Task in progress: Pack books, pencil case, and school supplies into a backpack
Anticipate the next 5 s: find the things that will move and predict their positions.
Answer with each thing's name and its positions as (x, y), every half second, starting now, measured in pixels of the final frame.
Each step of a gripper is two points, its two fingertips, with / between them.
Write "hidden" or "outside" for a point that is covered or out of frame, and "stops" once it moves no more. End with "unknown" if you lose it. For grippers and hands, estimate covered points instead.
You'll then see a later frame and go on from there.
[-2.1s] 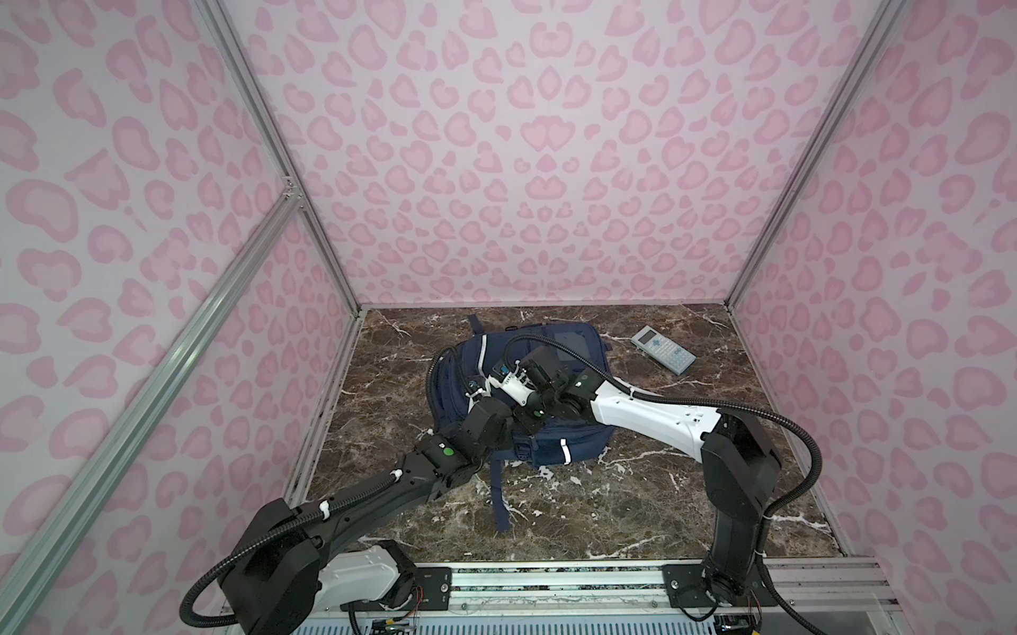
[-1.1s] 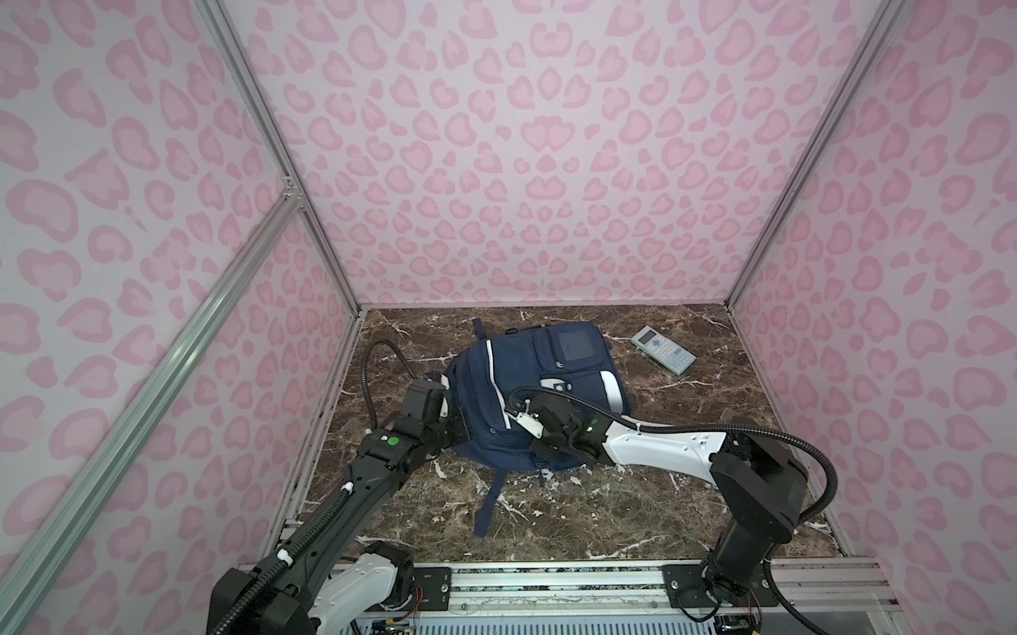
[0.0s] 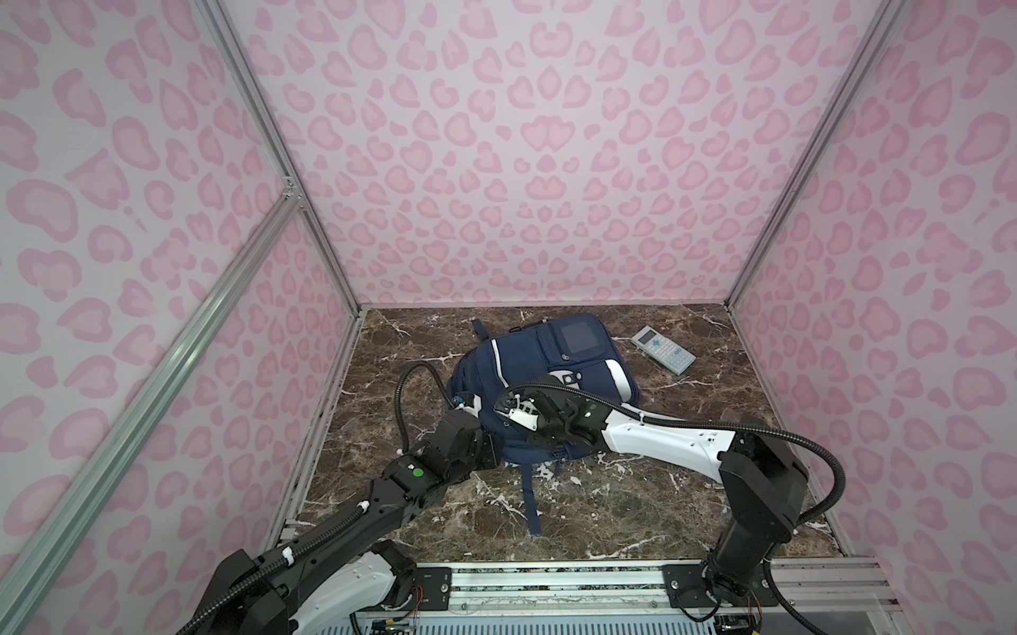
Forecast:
navy blue backpack: (542, 389) (541, 389) (544, 389) (548, 392) (551, 398) (551, 402) (551, 406) (553, 408) (530, 406) (514, 410) (514, 414)
left gripper: (494, 449)/(496, 460) (511, 442)/(513, 451) (522, 437)/(523, 447) (519, 431)/(521, 441) (497, 424)/(498, 436) (490, 437)/(491, 448) (499, 455)/(500, 466) (487, 440)/(488, 452) (481, 449)/(483, 461) (499, 467)/(501, 478) (496, 460)/(497, 471)
right gripper: (518, 433)/(524, 441) (528, 431)/(534, 438) (529, 432)/(536, 440) (529, 437)/(536, 445) (531, 448)/(537, 456) (534, 458)/(540, 466) (516, 480)/(521, 488) (511, 490)/(515, 498) (544, 466)/(544, 475) (535, 472)/(537, 481) (523, 492)/(527, 500)

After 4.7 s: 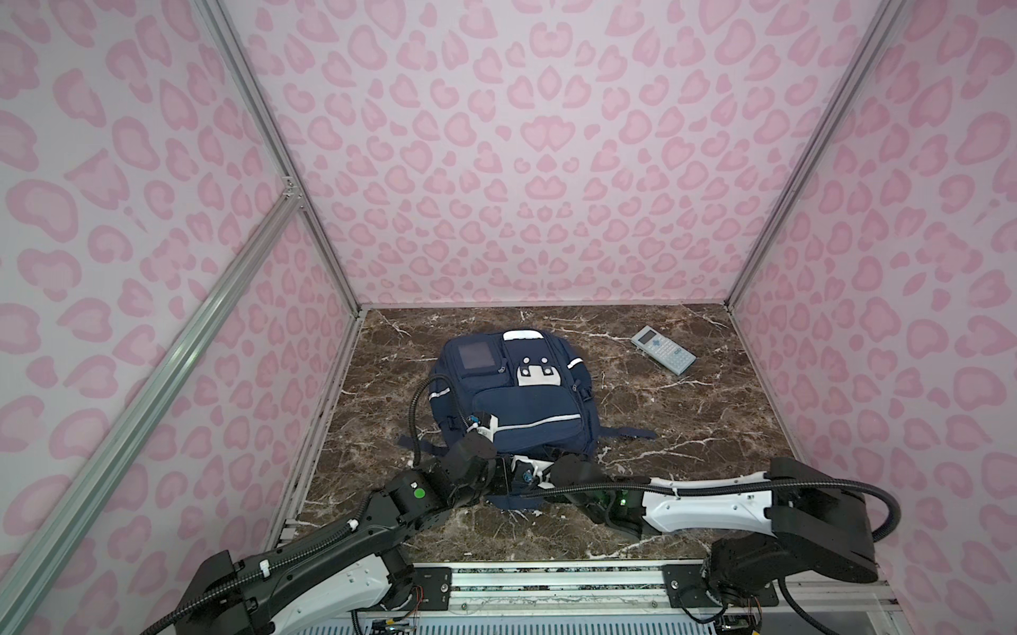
navy blue backpack: (513, 413) (515, 414) (530, 415) stops
left gripper: (508, 470)/(510, 481) (489, 455)/(491, 466) (477, 438)/(478, 449) (487, 444)/(489, 456) (486, 443)/(488, 454) (497, 431)/(498, 442) (510, 405)/(509, 427) (543, 404)/(534, 417) (543, 413)/(534, 424) (555, 417)/(548, 430) (552, 431)/(548, 446)
right gripper: (520, 484)/(524, 492) (524, 496)/(529, 504) (546, 486)/(551, 494) (528, 467)/(533, 476) (502, 460)/(507, 468) (526, 466)/(531, 474) (563, 435)/(572, 455) (611, 381)/(611, 399) (582, 369)/(583, 378) (591, 343)/(594, 354) (638, 335)/(644, 350)

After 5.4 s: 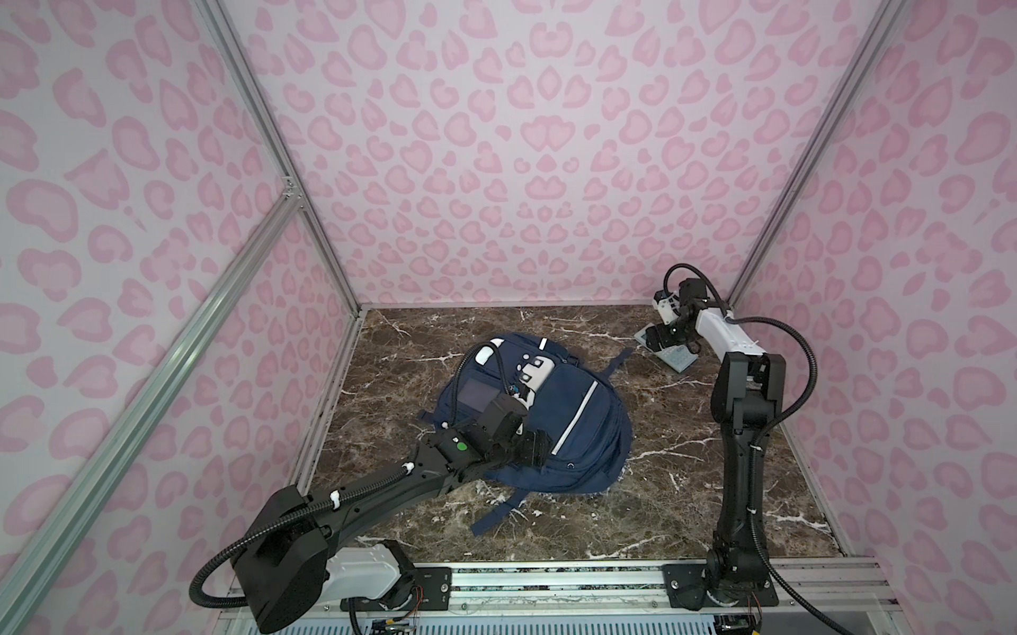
navy blue backpack: (536, 416) (536, 416) (536, 416) (536, 416) (536, 416) (536, 416) (536, 416) (535, 416) (534, 416) (526, 417) (515, 418)
grey calculator: (666, 349) (667, 348) (664, 367) (663, 396) (664, 402) (667, 409) (664, 427) (661, 427) (660, 427) (632, 426) (594, 423)
left gripper: (548, 443)/(545, 459) (547, 449)/(543, 464) (546, 450)/(542, 465) (544, 452)/(539, 467) (563, 449)/(556, 462) (608, 437)/(597, 448) (616, 427)/(606, 438) (592, 427)/(581, 438) (605, 428)/(594, 439) (597, 420)/(588, 431) (580, 408)/(574, 420)
right gripper: (645, 333)/(655, 352) (650, 335)/(659, 354) (645, 349)/(661, 358) (643, 374)/(666, 371) (641, 388)/(667, 385) (645, 396)/(672, 394) (643, 410)/(672, 408) (640, 410)/(669, 408) (639, 411)/(668, 409) (614, 410)/(639, 409) (581, 408)/(602, 409)

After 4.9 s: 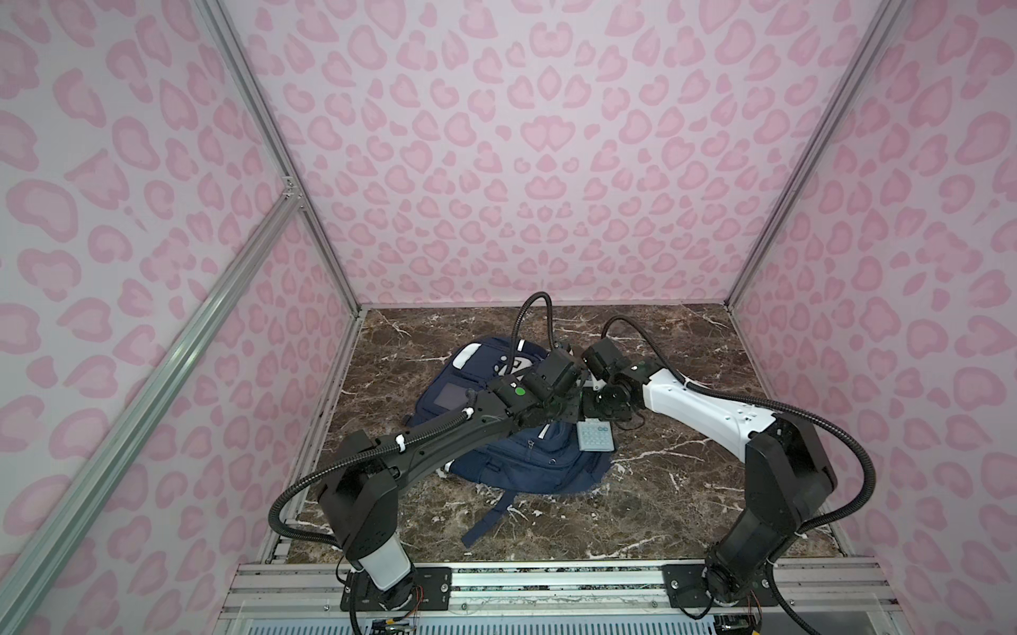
grey calculator: (594, 424) (594, 422) (593, 420) (595, 417) (598, 413) (590, 419) (582, 428) (574, 434) (563, 435) hidden hidden
right gripper: (580, 408)/(602, 408) (583, 407)/(599, 415) (586, 407)/(595, 422) (591, 403)/(598, 420) (617, 402)/(619, 417) (605, 398)/(608, 410) (599, 408)/(601, 419) (593, 418)/(595, 429) (583, 422)/(585, 433) (586, 425)/(588, 436) (594, 429)/(596, 440)

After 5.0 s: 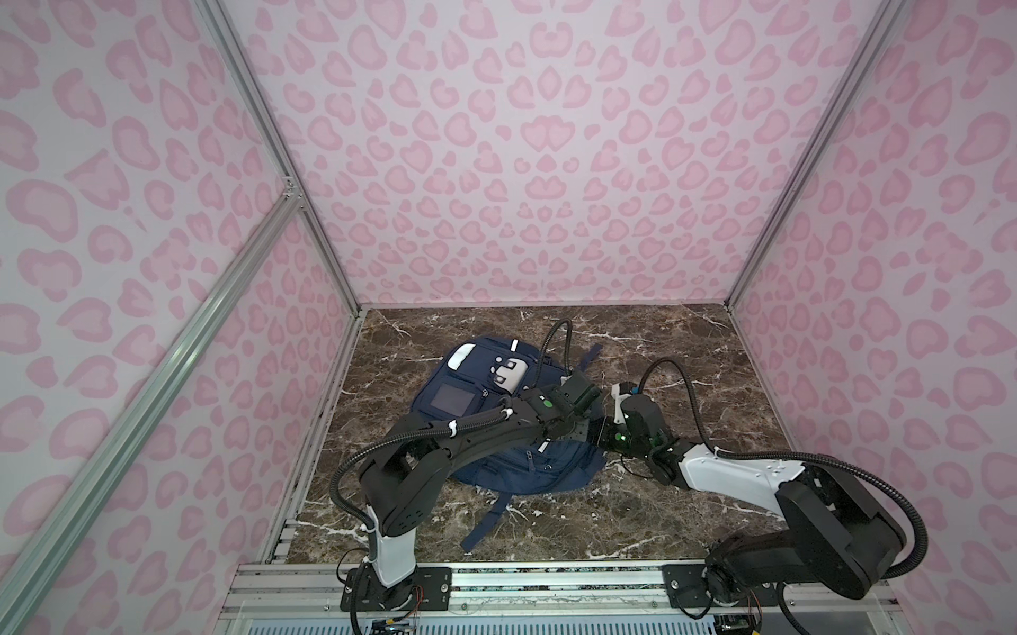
left gripper: (586, 427)/(577, 438) (576, 424)/(568, 435) (566, 423)/(558, 435) (554, 426)/(548, 438) (543, 429)/(537, 442) (539, 430)/(534, 443) (536, 432)/(531, 444) (538, 429)/(533, 442) (523, 406)/(521, 418) (501, 451)/(502, 464) (501, 451)/(502, 464)
right gripper: (594, 429)/(596, 440) (593, 422)/(595, 432) (588, 426)/(590, 436) (577, 448)/(580, 457) (566, 471)/(571, 479) (543, 480)/(547, 488) (549, 485)/(554, 493) (574, 479)/(579, 487) (534, 489)/(539, 497) (512, 494)/(516, 502) (512, 492)/(516, 500)

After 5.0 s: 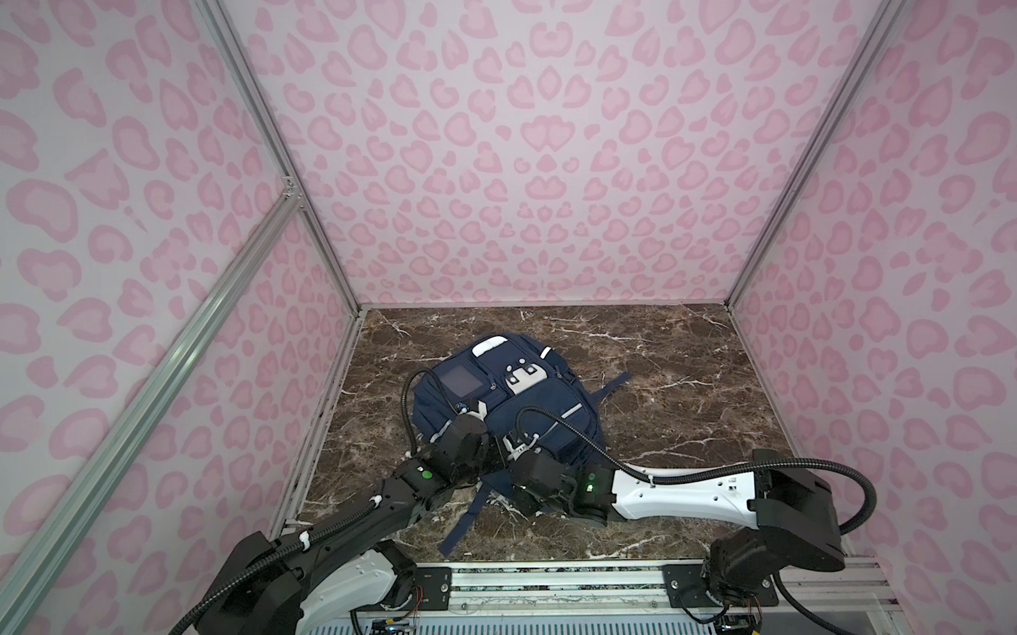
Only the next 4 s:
navy blue backpack: (508, 418) (510, 425) (521, 421) (535, 415) (539, 414) (539, 414) (535, 418) stops
left gripper: (501, 451)/(502, 464) (496, 452)/(497, 465) (491, 429)/(493, 441) (483, 437)/(484, 450) (491, 450)/(493, 462) (501, 452)/(501, 464) (524, 458)/(524, 471) (519, 439)/(526, 468) (421, 429)/(439, 435)
right gripper: (512, 492)/(516, 500) (583, 456)/(586, 467) (590, 460)/(593, 471) (533, 484)/(538, 494) (523, 490)/(527, 499) (556, 478)/(559, 489) (593, 454)/(596, 465) (625, 427)/(630, 454) (658, 426)/(664, 448)

